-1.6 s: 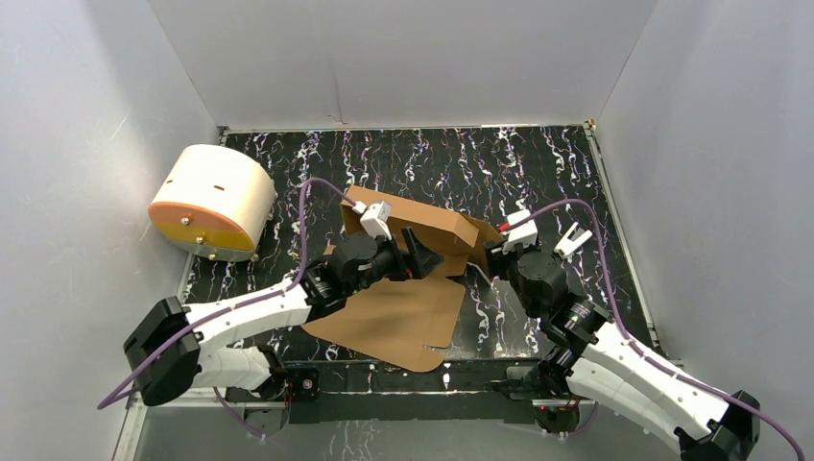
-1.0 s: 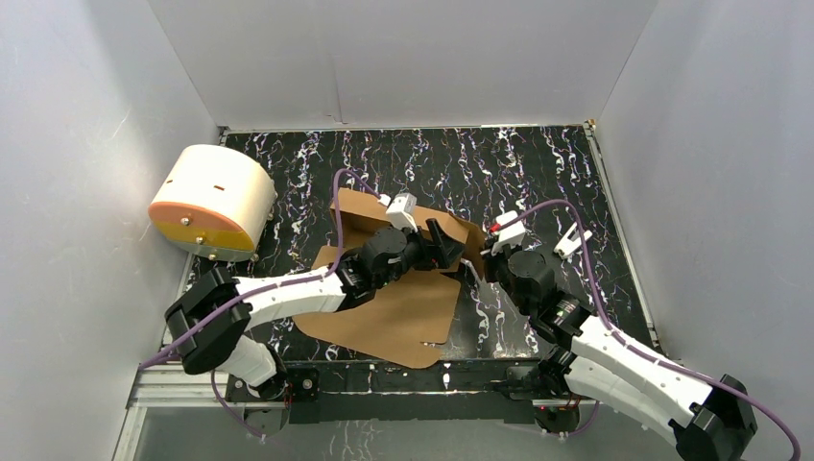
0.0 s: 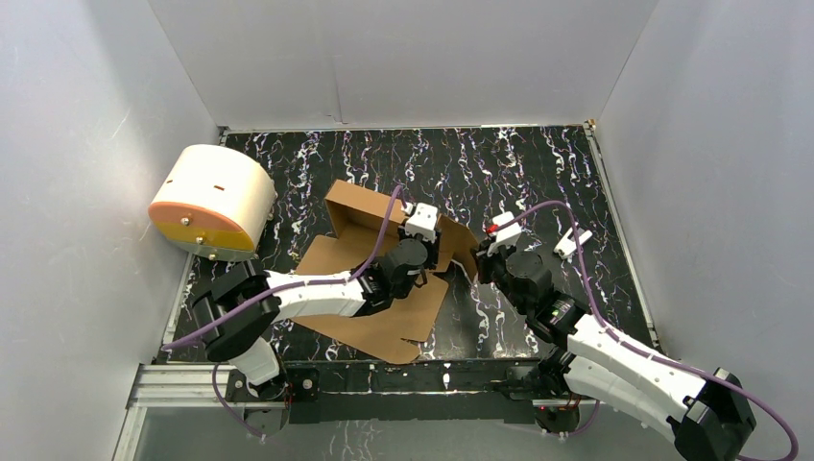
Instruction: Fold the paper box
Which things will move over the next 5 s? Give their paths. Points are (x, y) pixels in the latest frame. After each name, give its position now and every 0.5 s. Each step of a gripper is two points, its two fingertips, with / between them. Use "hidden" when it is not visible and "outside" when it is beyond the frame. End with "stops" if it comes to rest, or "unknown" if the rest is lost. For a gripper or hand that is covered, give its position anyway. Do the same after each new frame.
brown cardboard box: (379, 270) (376, 271) (374, 271) (376, 270) (376, 269) (376, 268) (376, 267) (374, 267) (367, 269) (363, 270) (357, 268)
robot's left gripper: (425, 230)/(436, 234) (412, 244)/(435, 257) (415, 257)/(441, 273) (413, 257)/(440, 271) (405, 246)/(430, 253) (396, 252)/(419, 257) stops
robot's right gripper: (472, 247)/(472, 247) (467, 248)/(467, 248) (466, 249)/(466, 249) (465, 250)/(465, 250) (466, 250)/(466, 250) (461, 252)/(463, 250) (478, 237)/(490, 232) (464, 245)/(472, 241) (439, 252)/(447, 246) (435, 245)/(442, 239) (437, 258)/(448, 247)

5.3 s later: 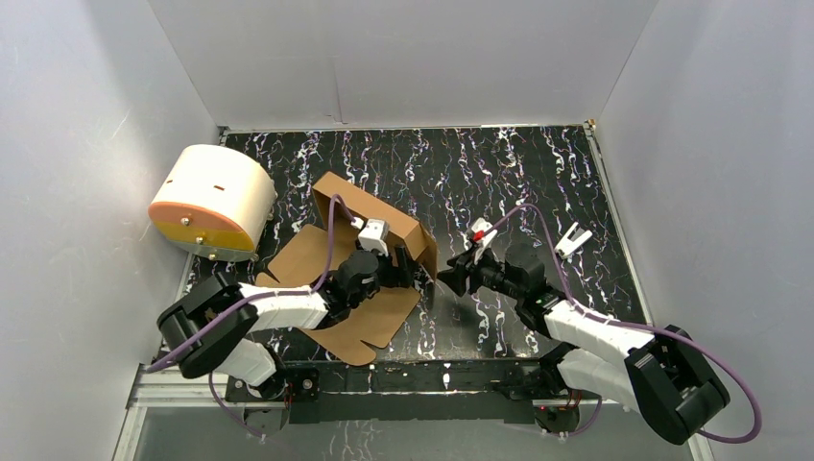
robot's left gripper: (392, 257)/(416, 261) (379, 281)/(398, 283) (386, 284)/(399, 285) (385, 290)/(400, 292) (369, 271)/(388, 271) (345, 235)/(360, 224) (345, 215)/(349, 203) (349, 204)/(350, 199) (351, 202)/(351, 201) (357, 204)/(357, 203) (366, 208)/(366, 207)
robot's right gripper: (436, 273)/(447, 260) (427, 273)/(437, 260) (417, 261)/(428, 248) (410, 256)/(419, 243) (405, 252)/(413, 238) (404, 252)/(412, 237) (403, 251)/(412, 236) (402, 251)/(411, 236) (401, 246)/(411, 230) (399, 234)/(411, 219) (404, 216)/(414, 207)

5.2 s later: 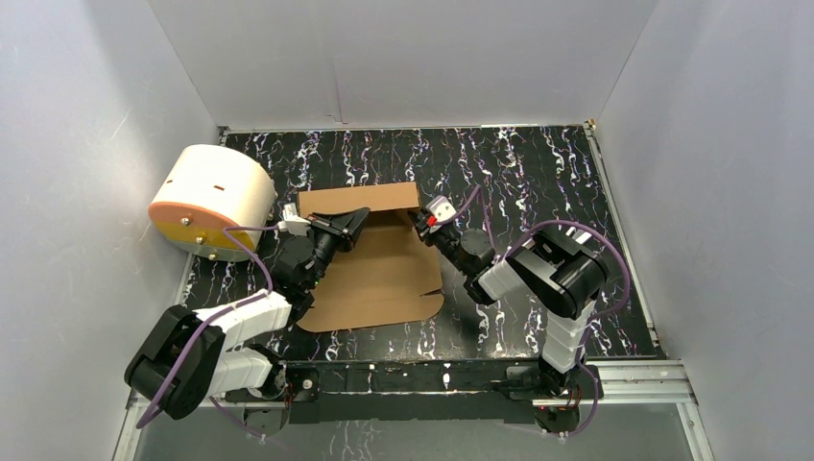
brown cardboard box: (365, 257) (379, 257) (379, 280) (389, 286) (389, 274) (392, 282) (393, 296) (393, 297) (393, 298) (390, 294) (391, 288)
robot's left gripper: (368, 209)/(368, 208) (374, 217)/(373, 212) (366, 245)/(374, 233) (372, 259)/(384, 247) (395, 264)/(406, 250) (377, 226)/(400, 222) (360, 200)/(393, 200) (374, 203)/(403, 201) (386, 207)/(410, 204) (393, 207)/(411, 204) (394, 205)/(411, 202)
robot's right gripper: (408, 210)/(414, 204) (420, 195)/(421, 193) (420, 216)/(422, 215) (425, 214)/(426, 213) (425, 211)/(426, 210) (425, 217)/(426, 217) (419, 225)/(420, 224) (416, 225)/(418, 224) (414, 225)/(417, 222) (415, 219)/(418, 217) (416, 213)/(420, 211)

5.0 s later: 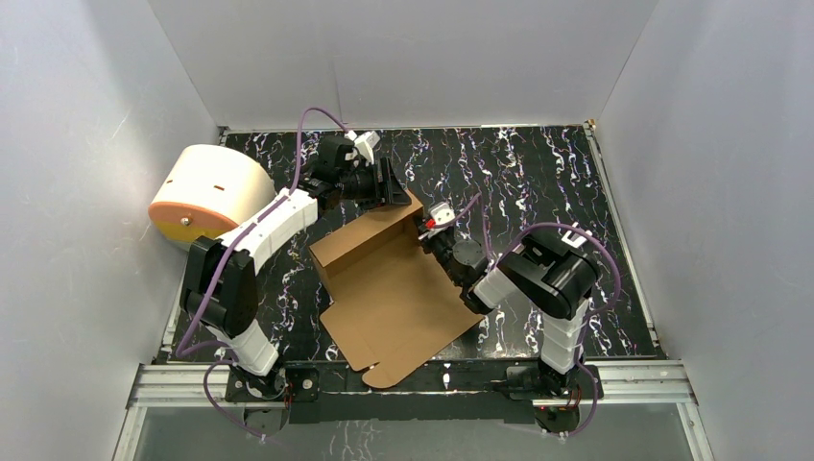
brown cardboard box: (390, 288) (392, 284) (393, 284) (395, 283) (400, 286) (402, 288) (399, 278) (389, 259) (378, 259) stops
robot's left gripper: (394, 205)/(410, 202) (395, 204)/(411, 201) (379, 206)/(405, 201) (347, 197)/(380, 202) (361, 218)/(391, 237) (355, 210)/(376, 227) (344, 208)/(352, 212) (333, 237)/(340, 239) (336, 259)/(348, 258) (309, 230)/(336, 227) (287, 232)/(317, 229)
robot's right gripper: (416, 213)/(420, 211) (419, 209)/(423, 207) (418, 211)/(436, 204) (429, 219)/(462, 206) (448, 246)/(482, 239) (457, 261)/(491, 257) (451, 238)/(487, 235) (441, 206)/(480, 197) (422, 201)/(460, 187) (391, 199)/(426, 183) (387, 204)/(404, 195)

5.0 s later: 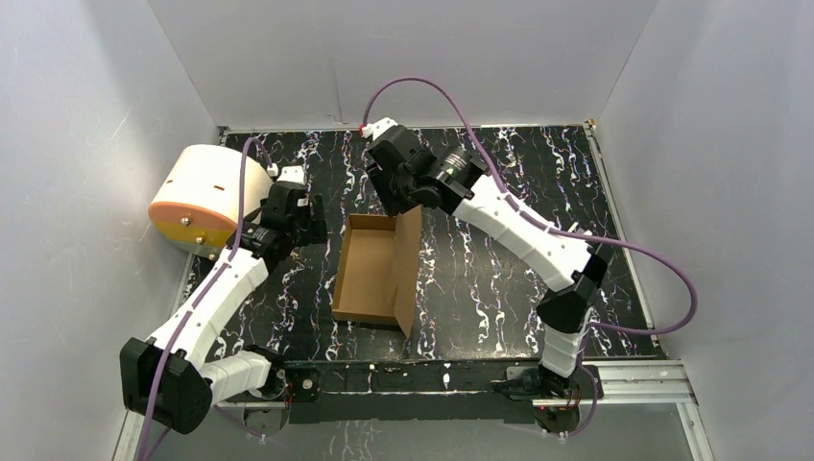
brown cardboard box: (378, 262) (401, 251) (399, 238) (396, 231) (396, 229) (397, 228) (398, 226) (399, 225) (400, 227) (402, 229) (401, 236)
robot's left gripper: (286, 231)/(317, 229) (276, 228)/(308, 224) (277, 223)/(309, 220) (281, 219)/(315, 219) (285, 213)/(317, 213) (300, 182)/(327, 189) (318, 181)/(330, 185) (336, 187)/(338, 188) (341, 188)/(344, 188) (341, 193)/(354, 193) (323, 194)/(356, 201)
robot's right gripper: (388, 204)/(403, 196) (396, 192)/(396, 192) (382, 184)/(382, 184) (386, 193)/(393, 160) (461, 187)/(485, 159) (463, 186)/(480, 162) (461, 177)/(466, 170) (464, 172)/(464, 172) (457, 172)/(457, 172) (450, 177)/(457, 175) (447, 196)/(471, 176)

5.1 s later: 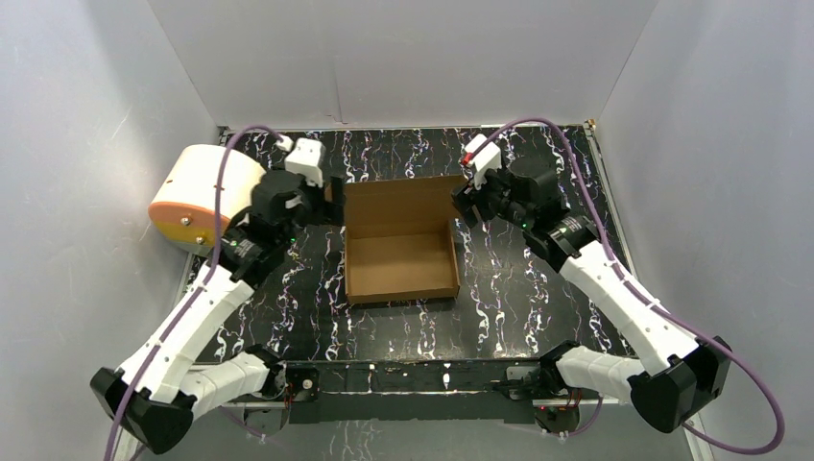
brown cardboard box: (401, 238) (401, 238) (401, 238) (401, 237) (402, 227) (397, 219) (396, 219) (393, 223) (392, 227) (394, 235) (396, 241)
robot's left gripper: (308, 188)/(343, 195) (299, 202)/(331, 210) (307, 203)/(335, 213) (317, 204)/(338, 212) (328, 199)/(336, 200) (340, 193)/(349, 192) (342, 190)/(352, 189) (340, 206)/(349, 204) (339, 214)/(348, 212) (342, 213)/(351, 211) (339, 237)/(355, 233)
robot's right gripper: (452, 201)/(476, 179) (465, 209)/(485, 186) (464, 205)/(475, 189) (464, 203)/(468, 196) (465, 194)/(465, 194) (453, 187)/(453, 187) (449, 182)/(452, 182) (443, 190)/(448, 191) (443, 207)/(448, 207) (442, 208)/(447, 209) (441, 227)/(451, 228)

